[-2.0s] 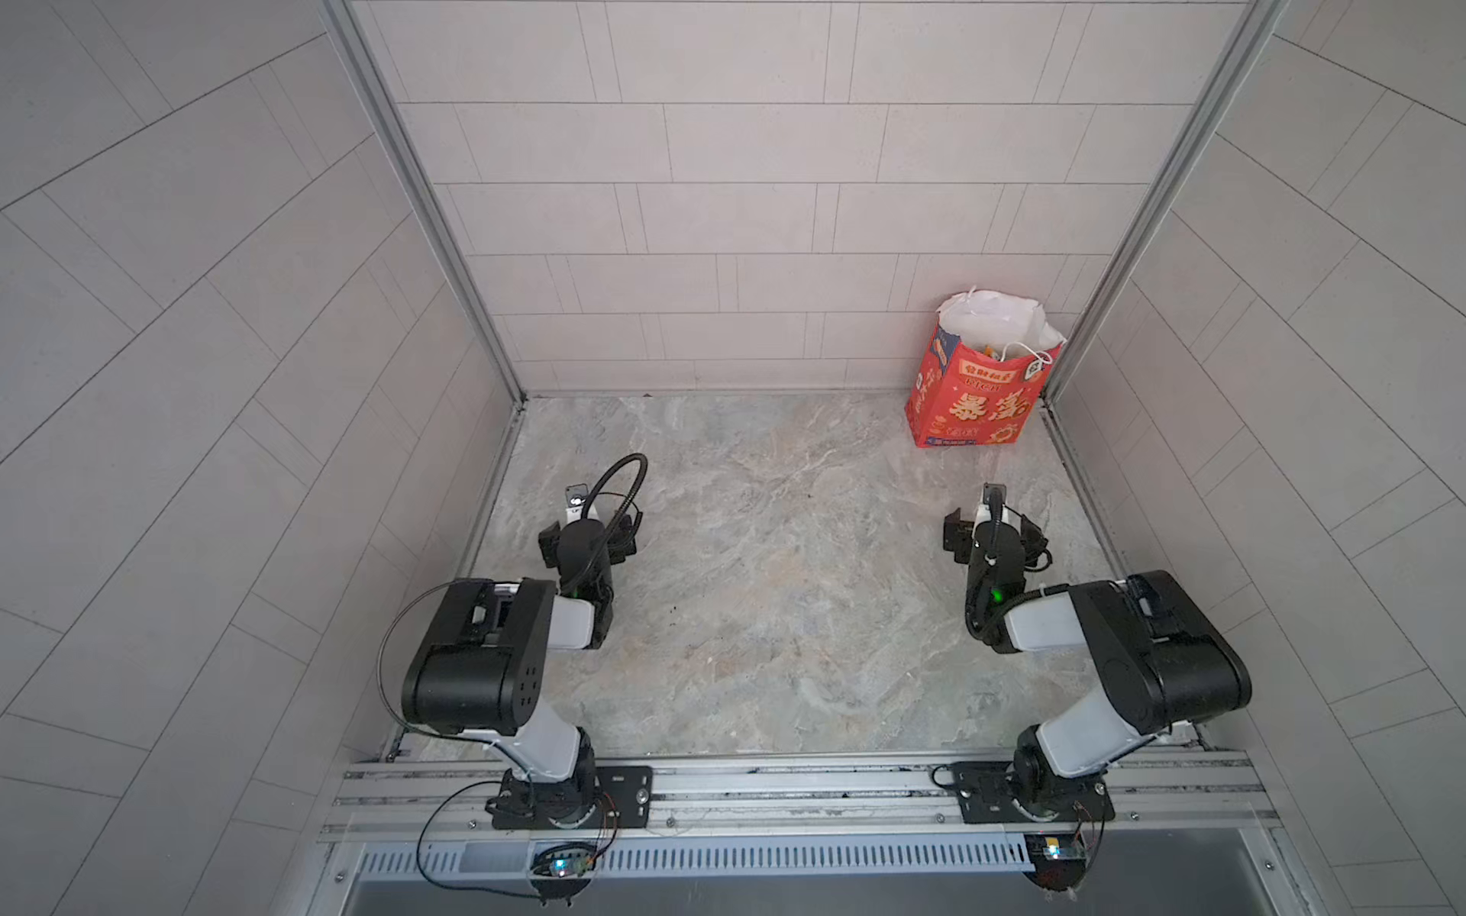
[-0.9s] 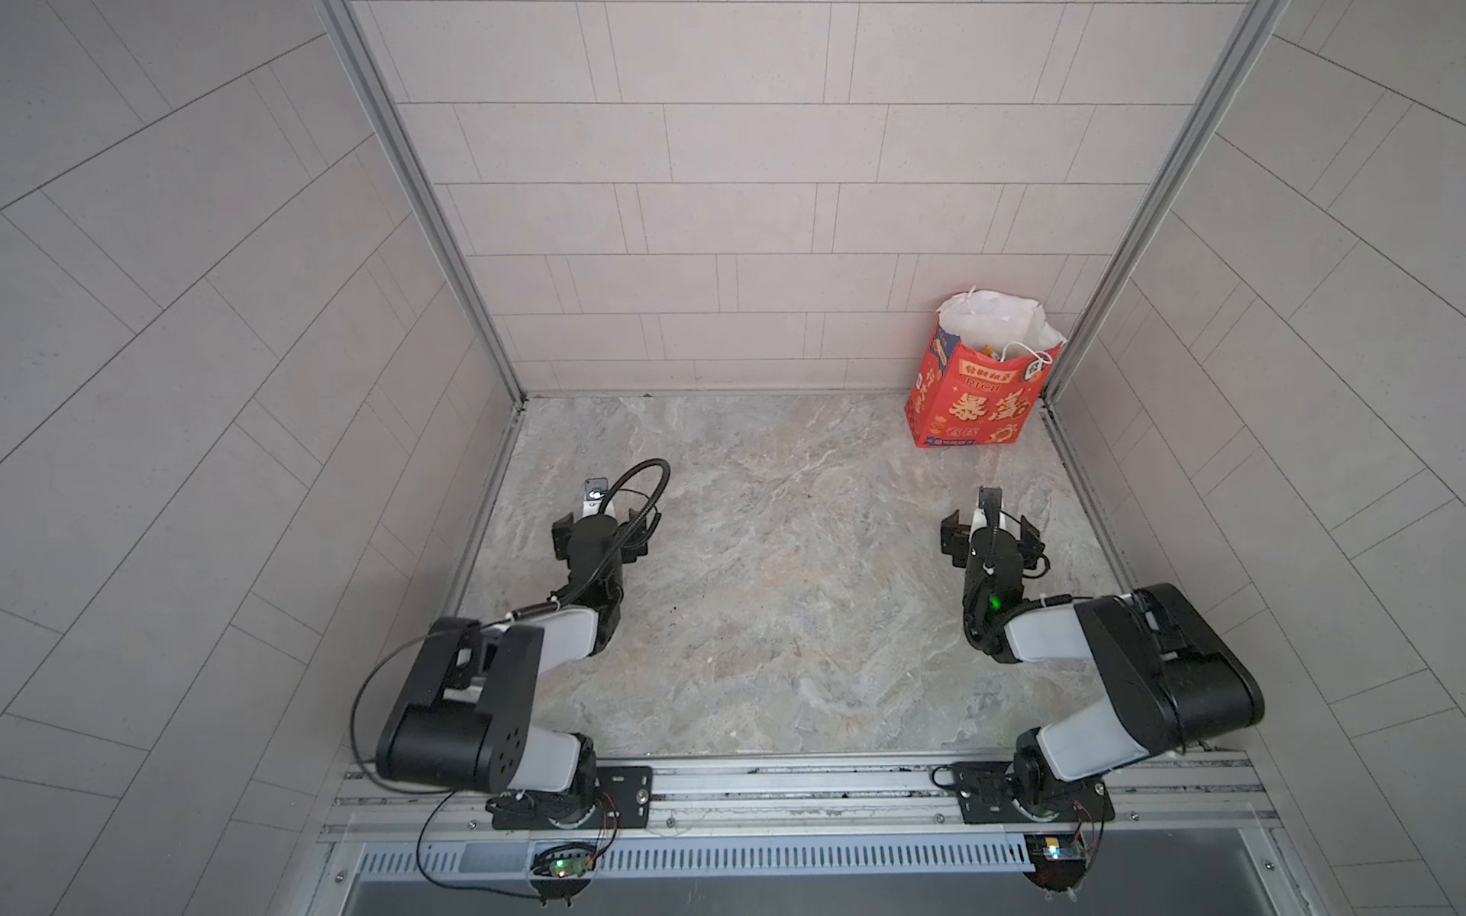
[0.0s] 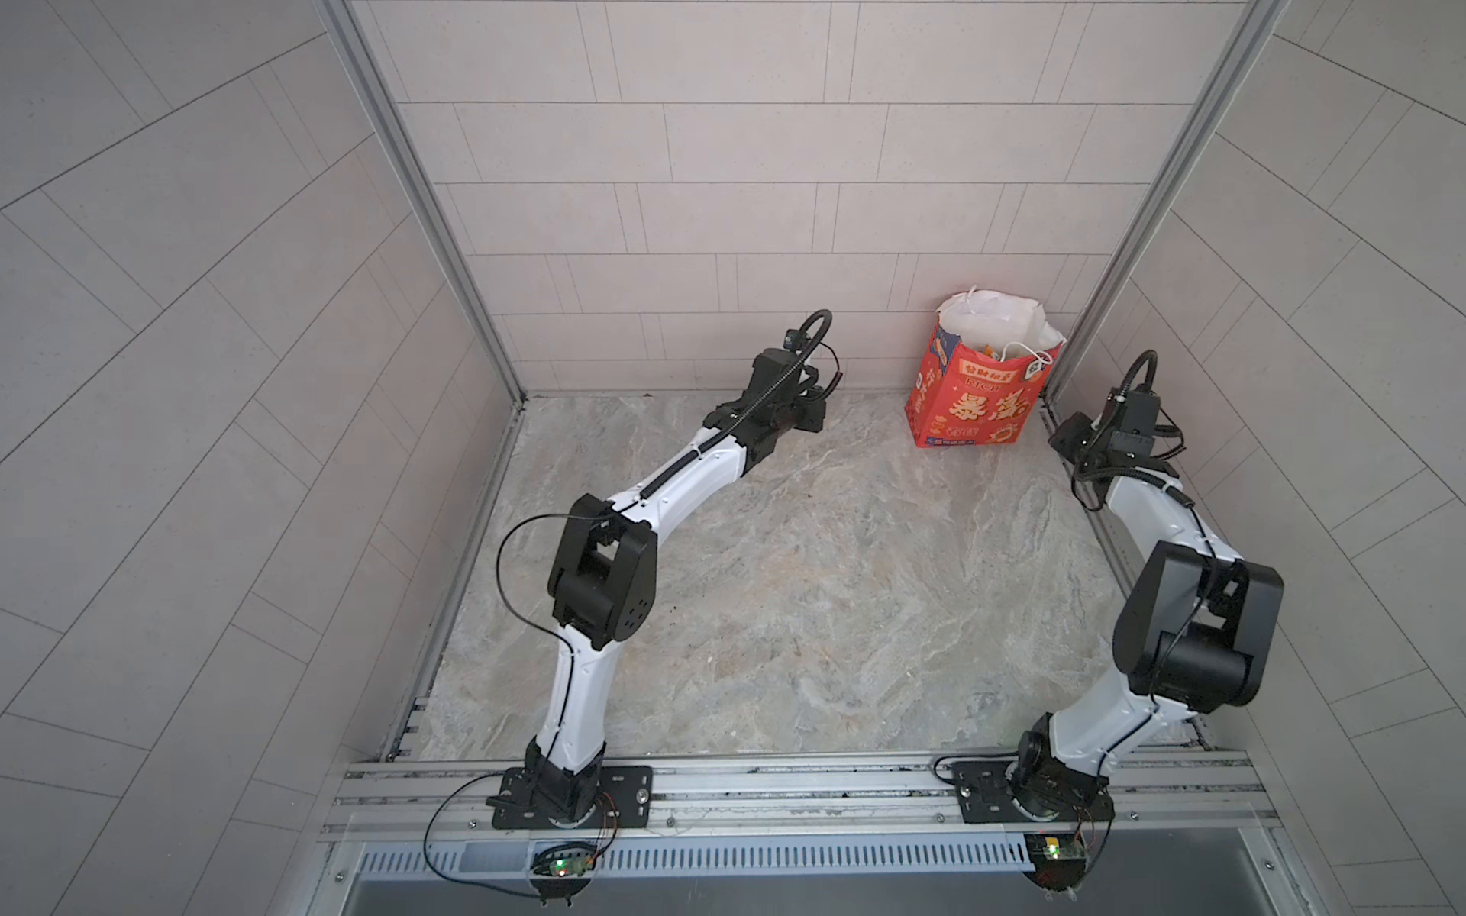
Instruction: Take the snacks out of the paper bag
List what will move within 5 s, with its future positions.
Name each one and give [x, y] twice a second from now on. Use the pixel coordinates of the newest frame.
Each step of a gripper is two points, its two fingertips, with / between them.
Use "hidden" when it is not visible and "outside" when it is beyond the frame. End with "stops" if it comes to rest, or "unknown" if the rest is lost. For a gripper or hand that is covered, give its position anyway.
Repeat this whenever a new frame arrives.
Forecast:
red paper bag: [980, 373] [980, 373] [980, 373] [980, 373] [973, 374] [937, 377] [871, 385] [796, 405] [774, 410] stops
orange Fox's candy packet: hidden hidden hidden hidden hidden hidden [884, 378] [808, 403] [788, 410] stops
left gripper: [813, 389]/[825, 412] [834, 392]/[843, 417] [825, 403]/[834, 428] [822, 394]/[832, 421] [824, 398]/[833, 422] [787, 401]/[796, 426] [747, 412]/[758, 437] [700, 419]/[711, 445] [700, 429]/[710, 451] [712, 433]/[719, 452] [686, 402]/[692, 423]
right gripper: [1054, 435]/[1072, 417] [1049, 403]/[1065, 385] [1042, 394]/[1058, 378] [1045, 385]/[1058, 366] [1034, 387]/[1043, 369] [998, 393]/[1005, 374] [928, 410]/[932, 392] [852, 444]/[856, 433] [846, 436]/[852, 427] [864, 408]/[872, 398] [841, 396]/[848, 385]

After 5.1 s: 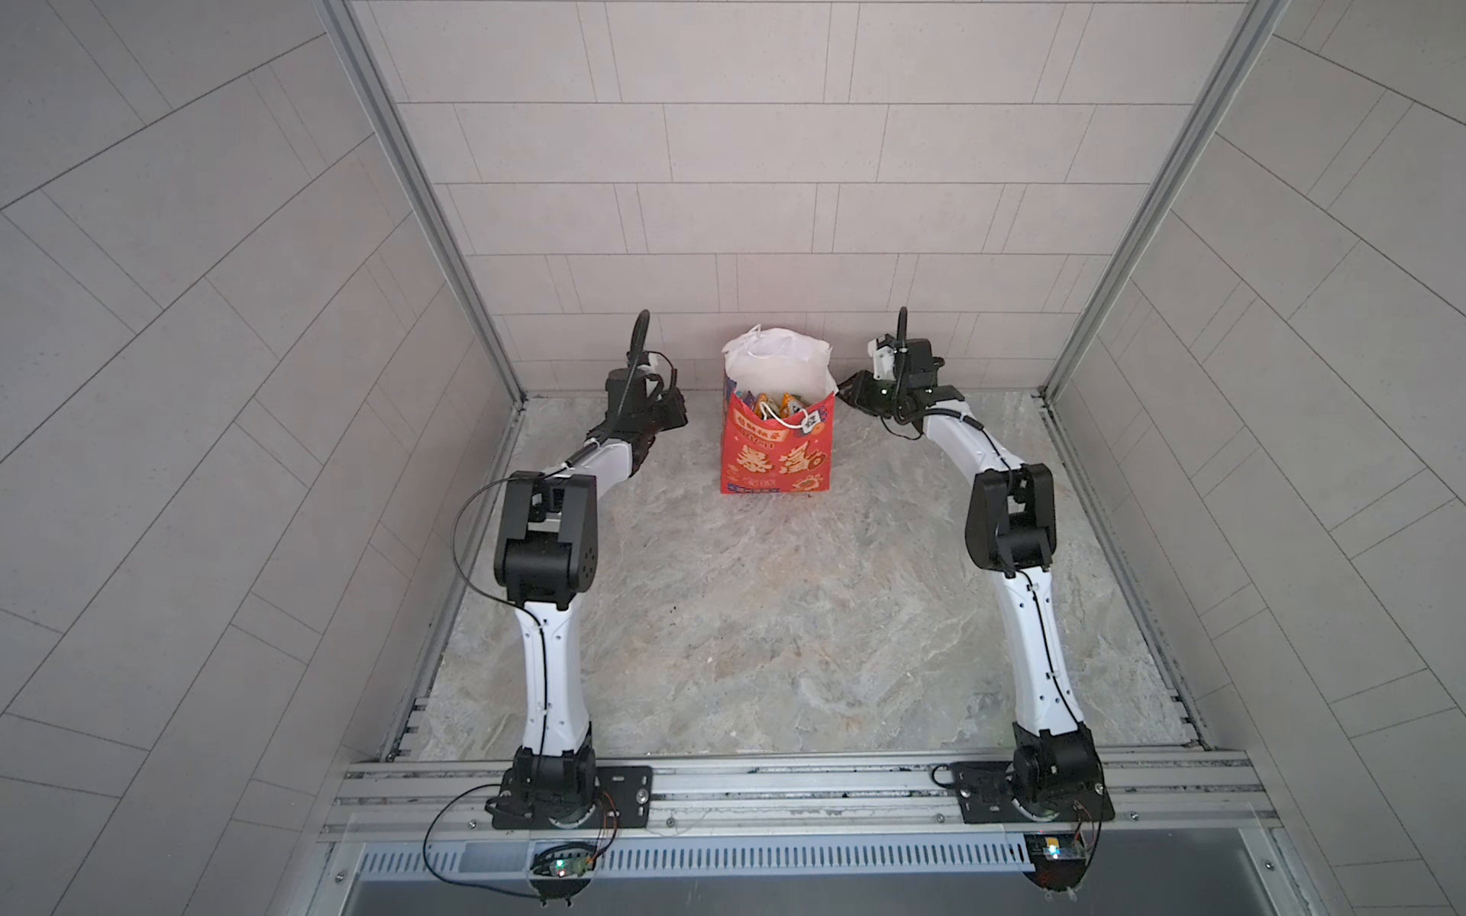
red paper bag: [777, 410] [777, 410] [777, 423] [783, 454] [809, 482] [816, 488] [816, 488] [816, 485] [818, 473] [826, 471] [825, 497]
orange Fox's candy packet: [790, 410] [790, 410] [792, 421] [803, 454] [826, 484] [832, 490] [832, 490] [832, 487] [834, 473] [844, 480] [846, 520]
teal candy packet: hidden hidden [747, 414] [749, 438] [765, 469] [770, 476] [770, 476] [770, 475] [775, 466] [781, 463] [778, 489]
left gripper: [680, 396]/[687, 417] [717, 396]/[722, 412] [721, 420]/[726, 438] [721, 455]/[722, 474] [735, 482]/[731, 507] [732, 480]/[727, 515] [731, 483]/[728, 522] [733, 477]/[729, 515] [732, 445]/[730, 482] [729, 455]/[723, 498] [744, 501]/[728, 548]
right gripper: [836, 394]/[843, 382] [834, 410]/[836, 394] [834, 427]/[836, 409] [843, 452]/[845, 432] [874, 425]/[877, 409] [866, 401]/[877, 388] [841, 414]/[858, 402] [844, 412]/[862, 418] [848, 399]/[857, 403] [858, 415]/[864, 420] [863, 452]/[868, 459]

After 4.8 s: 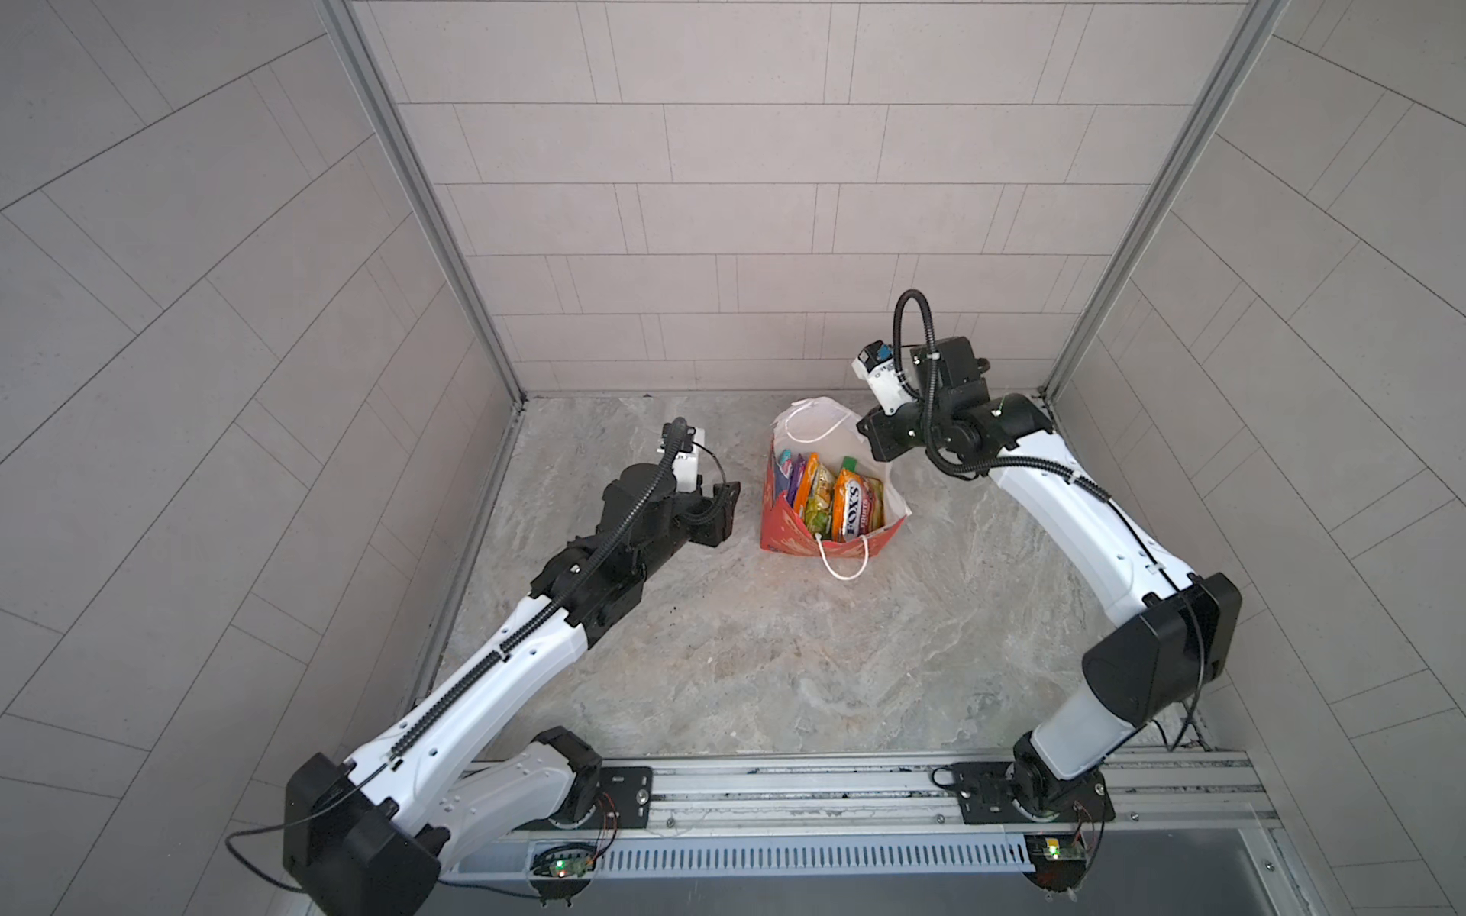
red paper bag: [832, 481] [816, 522] [814, 532] stops
orange Fox's candy packet: [852, 504] [836, 545] [835, 552] [832, 560] [829, 567] [827, 571] [823, 572] [822, 571] [825, 562] [823, 545] [791, 472]
teal candy packet: [783, 476] [770, 508] [768, 514] [767, 518] hidden hidden [777, 502] [777, 502] hidden hidden [763, 522]
left gripper: [740, 488]/[728, 534] [749, 520]/[726, 570] [788, 560]/[772, 602] [818, 578]/[805, 612] [828, 562]/[811, 594] [828, 553]/[810, 585] [834, 553]/[817, 585] [836, 558]/[821, 582] [824, 560]/[817, 572] [805, 552]/[801, 561] [764, 485]/[761, 495]
right gripper: [866, 433]/[871, 440] [859, 481]/[864, 488] [856, 492]/[861, 499] stops

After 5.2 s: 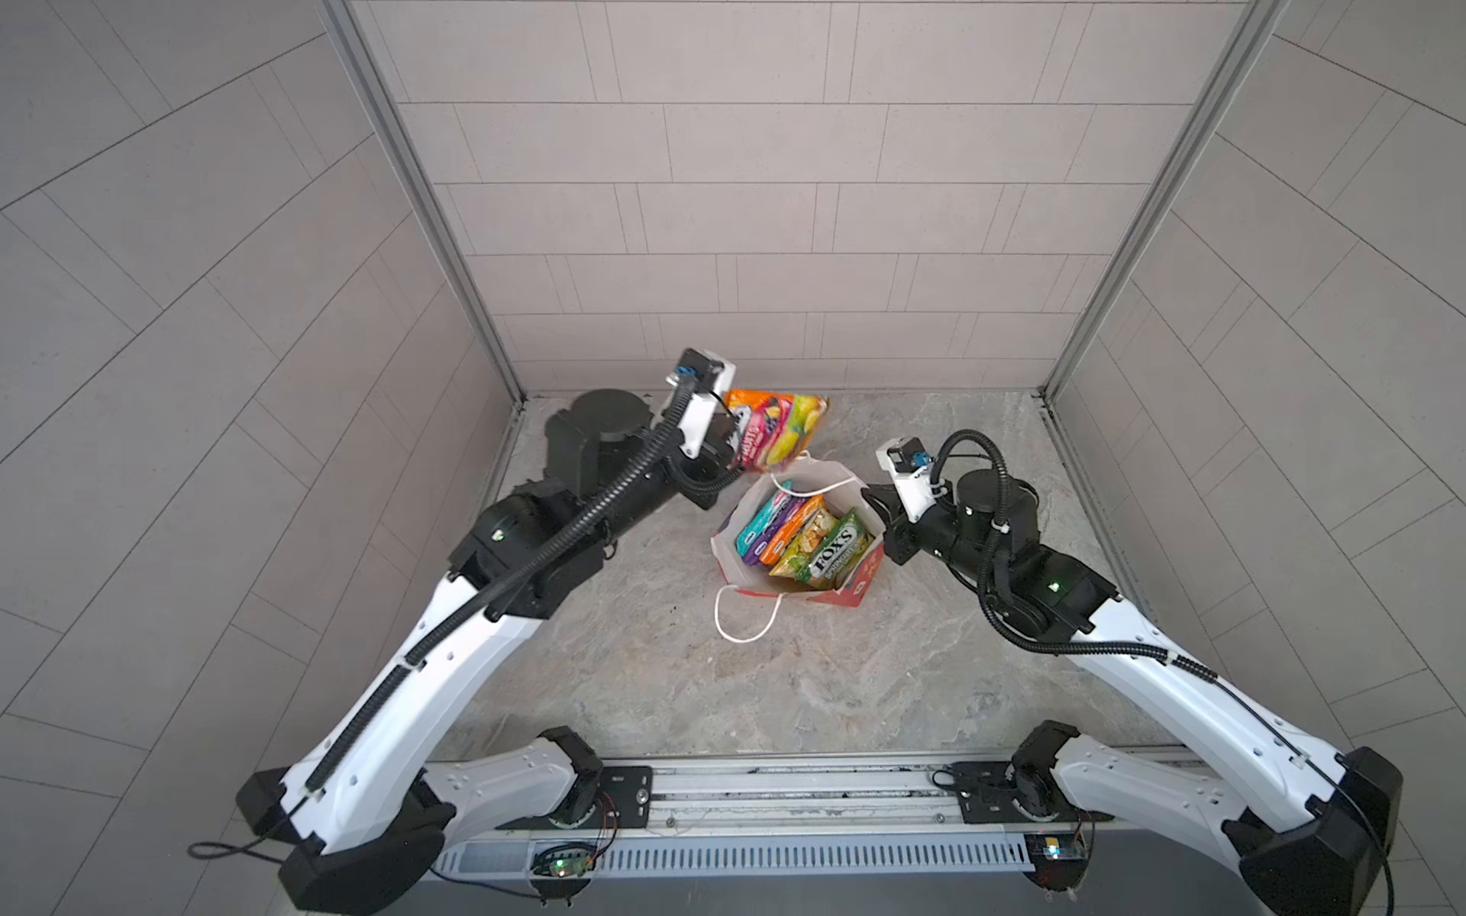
red paper bag: [802, 534] [804, 534] [804, 534] [804, 534] [804, 534] [804, 534] [805, 531] [815, 522] [827, 515] stops
orange Fox's candy packet: [772, 428] [639, 405] [598, 467] [581, 462] [569, 478] [569, 482] [577, 499] hidden [575, 499] stops
teal candy packet: [763, 522] [765, 518] [765, 518] [765, 518] [765, 518] [765, 518] [767, 515] [782, 501] [802, 485] stops
left gripper: [742, 444]/[740, 453] [621, 424]/[621, 433] [593, 467]/[595, 474] [580, 464]/[583, 471] [574, 480]/[577, 487] [569, 475]/[572, 488] [583, 453]/[596, 469] [648, 454]/[664, 472] [703, 498]/[702, 539] [731, 511]/[726, 554] [728, 512]/[723, 555]
right gripper: [864, 492]/[868, 499] [866, 492]/[871, 499] [866, 492]/[871, 499] [868, 490]/[873, 497] [868, 490]/[873, 497] [868, 490]/[873, 497] [864, 489]/[869, 496] [862, 478]/[867, 485] [870, 465]/[879, 475] [882, 472]/[896, 490] [884, 458]/[894, 474]

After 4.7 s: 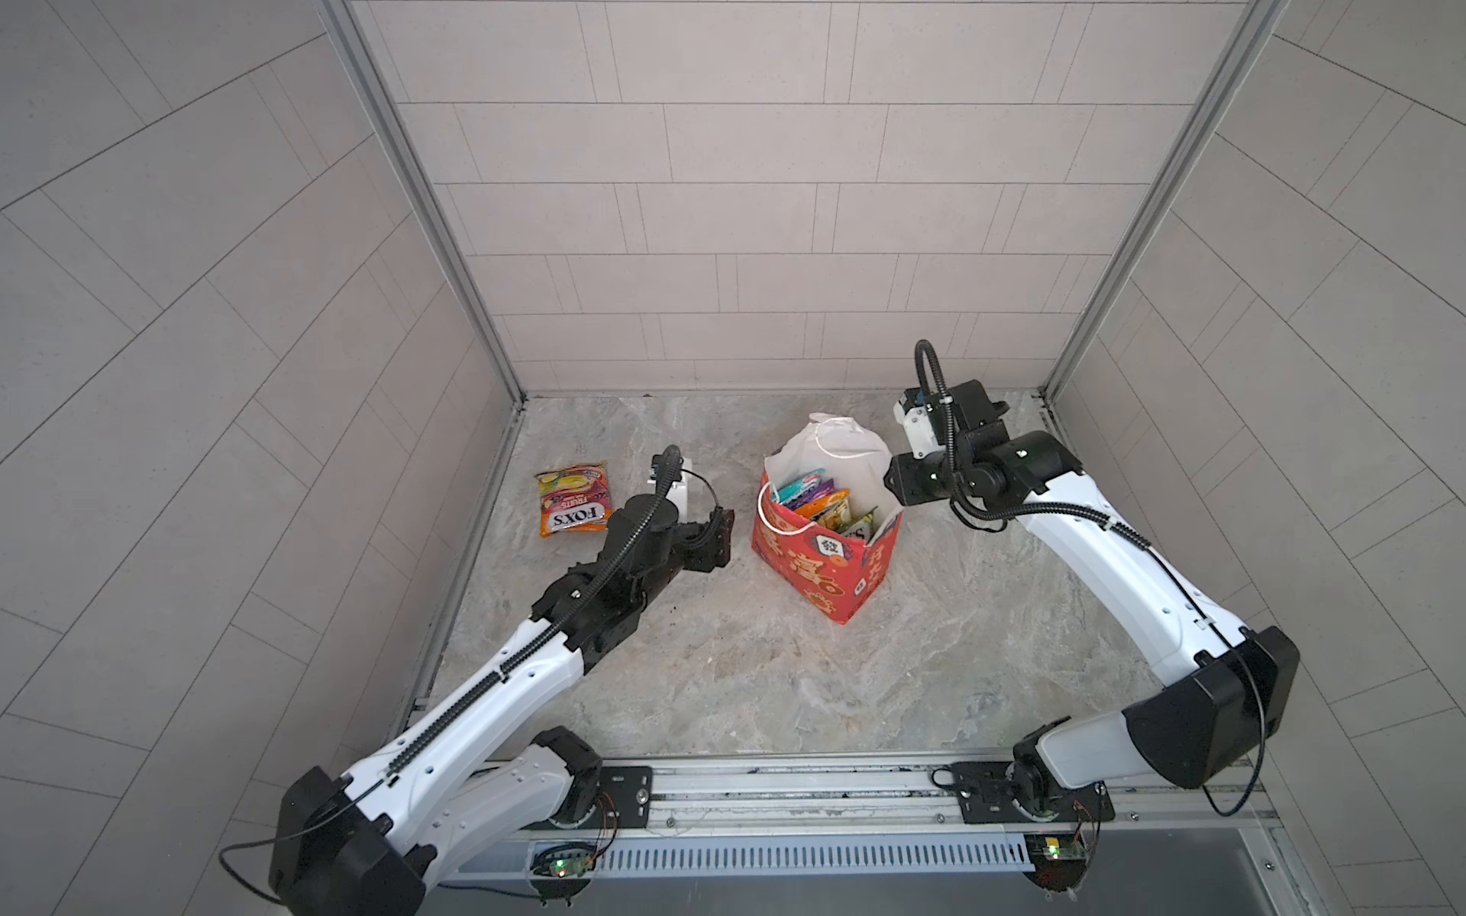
red paper bag: [827, 515] [829, 507] [848, 475] [867, 464] [852, 492] [822, 524] stops
teal candy packet: [802, 485] [802, 481] [810, 468] [831, 456] [827, 471] [806, 498] [800, 512] [798, 506] stops
left gripper: [731, 511]/[726, 554] [726, 512]/[721, 556] [724, 510]/[721, 554] [721, 508]/[719, 552] [712, 511]/[710, 558] [713, 522]/[704, 575] [773, 555]/[744, 600] [800, 546]/[783, 590] [809, 524]/[799, 562] [815, 505]/[811, 540] [821, 496]/[819, 529]
right gripper: [884, 474]/[898, 492] [884, 448]/[891, 461] [884, 403]/[889, 413] [895, 413]/[900, 422] [888, 465]/[892, 473] [868, 507]/[873, 514] [859, 516]/[864, 523] stops

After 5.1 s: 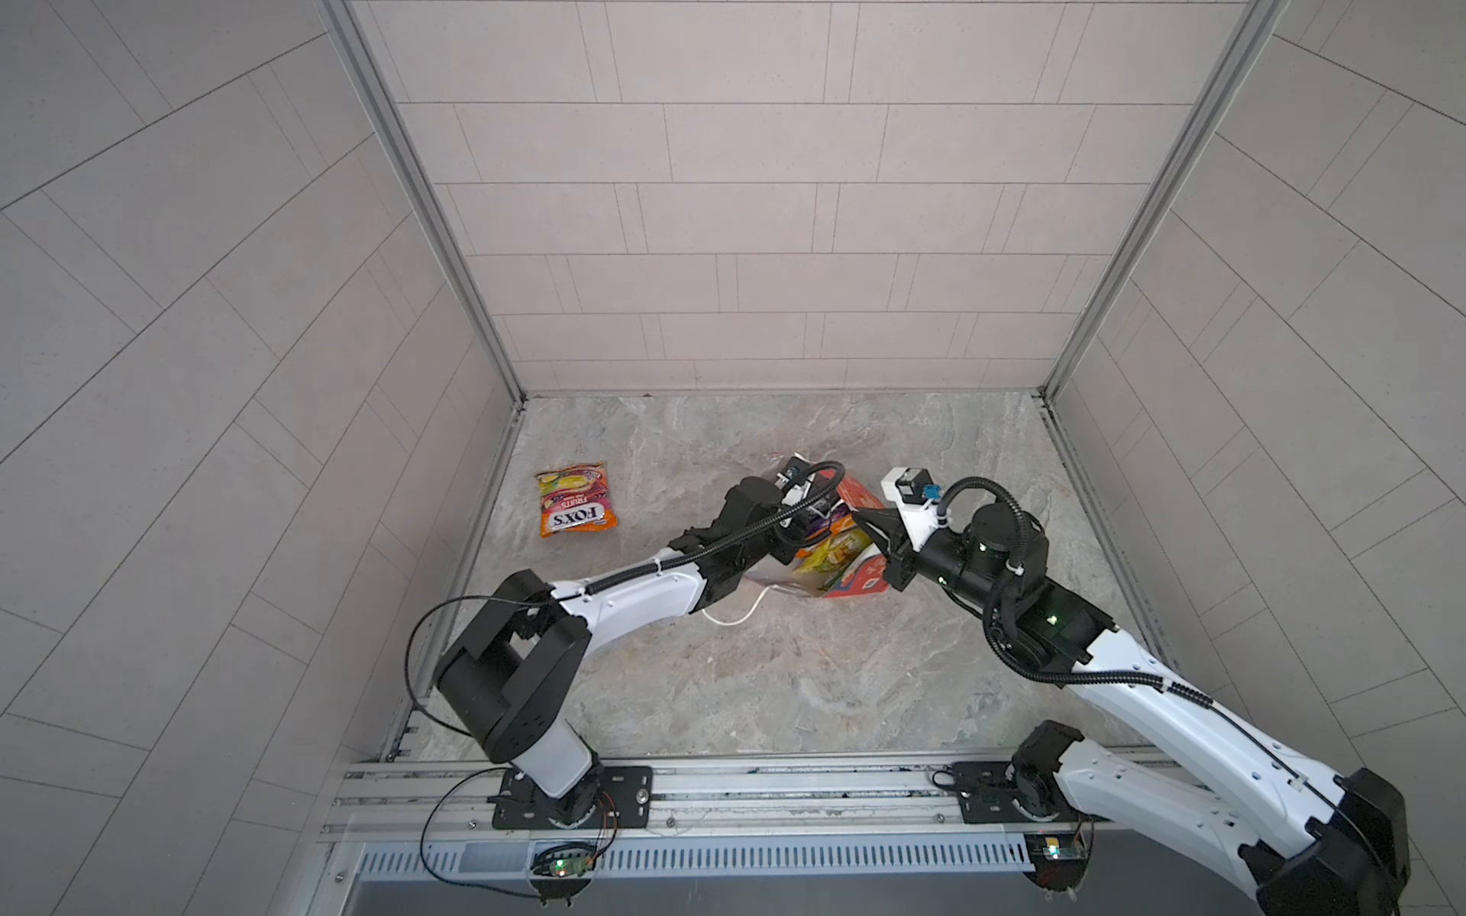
teal candy packet: [797, 499] [797, 499] [806, 488] [802, 475] [795, 463] [769, 414] [670, 392] [675, 451] [681, 469] [680, 488] [657, 502]
left gripper: [822, 495]/[820, 527] [820, 506]/[822, 515] [809, 502]/[811, 511] [785, 497]/[787, 506] [775, 488]/[777, 498] [746, 444]/[748, 453] [661, 421]/[665, 429] [672, 455]/[675, 464] [666, 456]/[668, 465] [660, 460]/[660, 469] [646, 463]/[641, 481]
right gripper: [854, 511]/[859, 518] [854, 511]/[859, 518] [857, 506]/[861, 513] [878, 489]/[883, 496] [884, 483]/[888, 490] [896, 477]/[901, 484] stops

